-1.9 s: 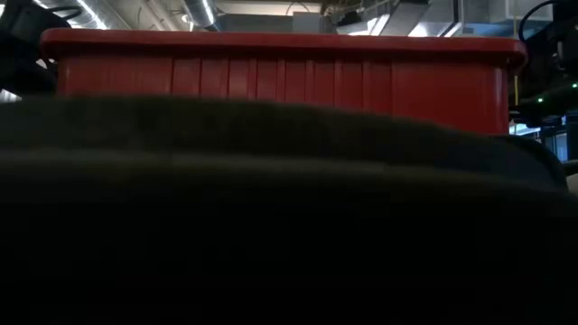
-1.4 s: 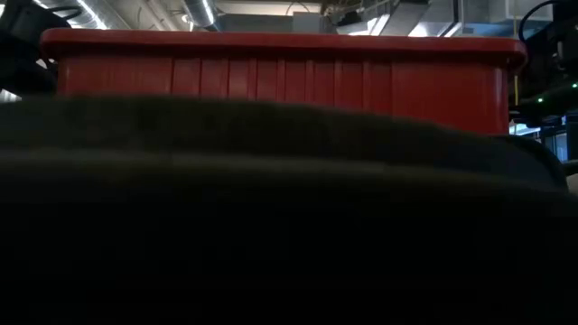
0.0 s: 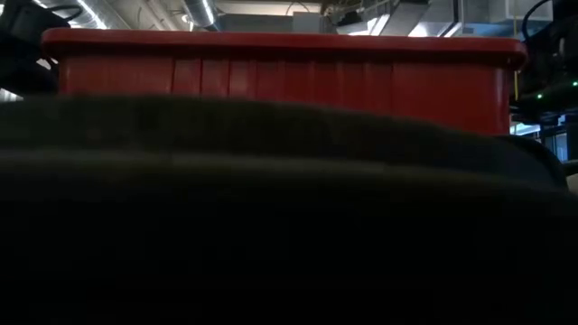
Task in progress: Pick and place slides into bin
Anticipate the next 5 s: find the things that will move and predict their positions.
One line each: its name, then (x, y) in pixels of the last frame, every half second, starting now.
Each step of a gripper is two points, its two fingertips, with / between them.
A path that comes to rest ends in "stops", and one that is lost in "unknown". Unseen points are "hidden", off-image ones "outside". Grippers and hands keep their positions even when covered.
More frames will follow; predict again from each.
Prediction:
red plastic bin: (285, 107) (294, 107) (303, 107) (309, 107) stops

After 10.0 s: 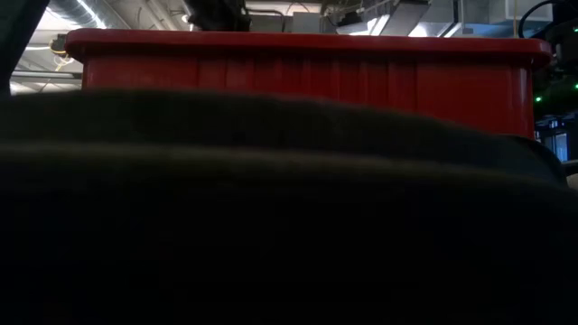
left gripper: (226, 77)/(239, 77) (228, 97)/(241, 97) (230, 118)/(243, 118) (227, 124)/(247, 124) (217, 126)/(253, 126) (215, 126)/(255, 126) (215, 124)/(255, 124) (215, 117)/(255, 117) (210, 68)/(251, 68) outside outside

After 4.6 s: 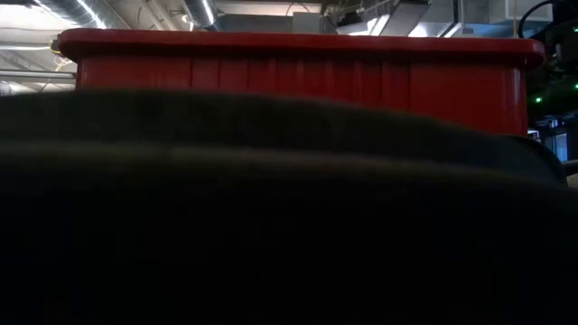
black slide sandal: hidden hidden hidden hidden hidden hidden hidden hidden hidden (113, 47) (180, 34)
left gripper: outside outside outside outside outside outside outside (67, 150)/(115, 150) (81, 129)/(104, 129) (81, 32)/(104, 32) outside

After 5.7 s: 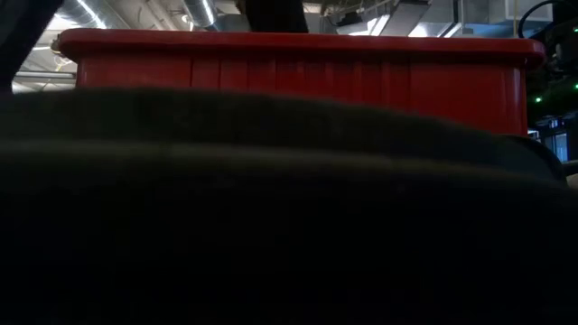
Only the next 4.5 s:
left gripper: outside (277, 72)/(291, 72) (280, 106)/(294, 106) (277, 135)/(291, 135) (272, 144)/(285, 144) (267, 144)/(288, 144) (261, 144)/(295, 144) (260, 144)/(296, 144) (261, 141)/(297, 141) (265, 122)/(301, 122)

